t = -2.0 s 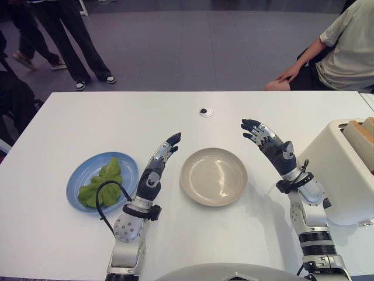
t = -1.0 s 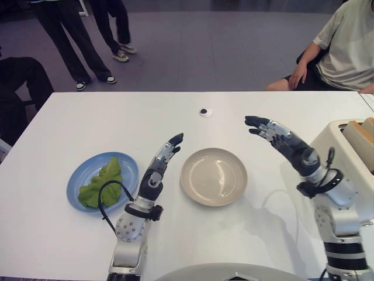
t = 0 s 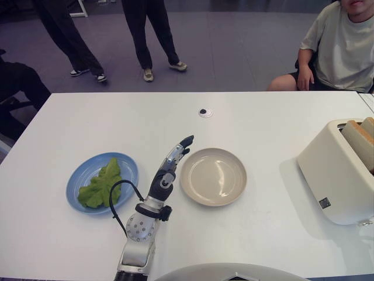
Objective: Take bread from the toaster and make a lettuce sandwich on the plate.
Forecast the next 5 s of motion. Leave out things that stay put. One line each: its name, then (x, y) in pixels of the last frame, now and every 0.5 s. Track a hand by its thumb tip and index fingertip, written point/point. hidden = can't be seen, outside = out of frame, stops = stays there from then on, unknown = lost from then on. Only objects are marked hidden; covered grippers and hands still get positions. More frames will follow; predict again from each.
white bread slice: (372, 135) (371, 130) (347, 104) (264, 130) (211, 172) (207, 183) (210, 179) stops
left robot hand: (164, 184)/(193, 136) (163, 185)/(191, 135) (162, 183)/(190, 135) (156, 176)/(183, 129) (141, 171)/(150, 133) (116, 185)/(105, 158) (108, 196)/(92, 172) (113, 196)/(99, 172) (99, 199)/(95, 184) (102, 197)/(98, 181) (115, 192)/(105, 171)
right robot hand: outside outside (361, 88)/(358, 61) (279, 129)/(276, 110) (223, 191)/(210, 165) (225, 215)/(206, 182) (226, 211)/(209, 179) (224, 205)/(206, 169) (233, 194)/(212, 152) (234, 193)/(214, 151) (234, 194)/(215, 153)

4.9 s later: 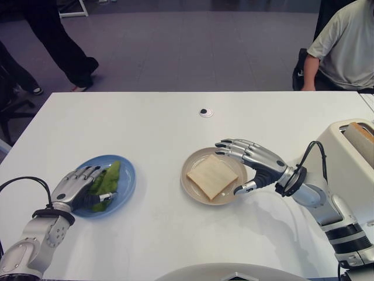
green lettuce leaf: (103, 187) (102, 185) (160, 178) (218, 171) (223, 167) (224, 164) (224, 163) (221, 164) (214, 170) stops
left robot hand: (117, 194)/(105, 170) (106, 187)/(107, 174) (163, 179)/(166, 169) (220, 171)/(225, 164) (221, 185)/(225, 160) (213, 183)/(217, 162) (207, 176)/(211, 163) (203, 174)/(208, 165) (195, 182)/(199, 166) (196, 182)/(196, 152) (198, 183)/(193, 138)
right robot hand: (234, 194)/(215, 153) (234, 194)/(216, 153) (244, 180)/(232, 141) (253, 166)/(248, 129) (251, 168)/(246, 130) (250, 168)/(245, 131) (250, 169)/(245, 131) (250, 169)/(245, 131) (252, 169)/(245, 129) (265, 166)/(256, 113) (278, 163)/(268, 97)

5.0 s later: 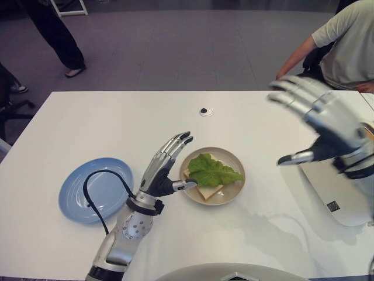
white bread slice: (362, 146) (362, 146) (360, 145) (360, 100) (288, 128) (212, 167) (213, 168) (214, 172) (210, 172) (207, 173) (207, 168)
left robot hand: (198, 183)/(193, 138) (204, 188)/(203, 143) (205, 190)/(202, 145) (199, 188)/(196, 144) (198, 188)/(193, 142) (200, 192)/(195, 143) (209, 205)/(208, 157) (216, 218)/(219, 175) (215, 217)/(217, 178) (193, 209)/(198, 149) (162, 219)/(164, 212)
right robot hand: (278, 163)/(268, 97) (359, 159)/(366, 128) (362, 152)/(369, 134) outside outside (217, 154)/(216, 145) (216, 156)/(218, 145) (217, 161)/(219, 151) (235, 139)/(233, 124) (264, 201)/(242, 168) (246, 221)/(239, 213)

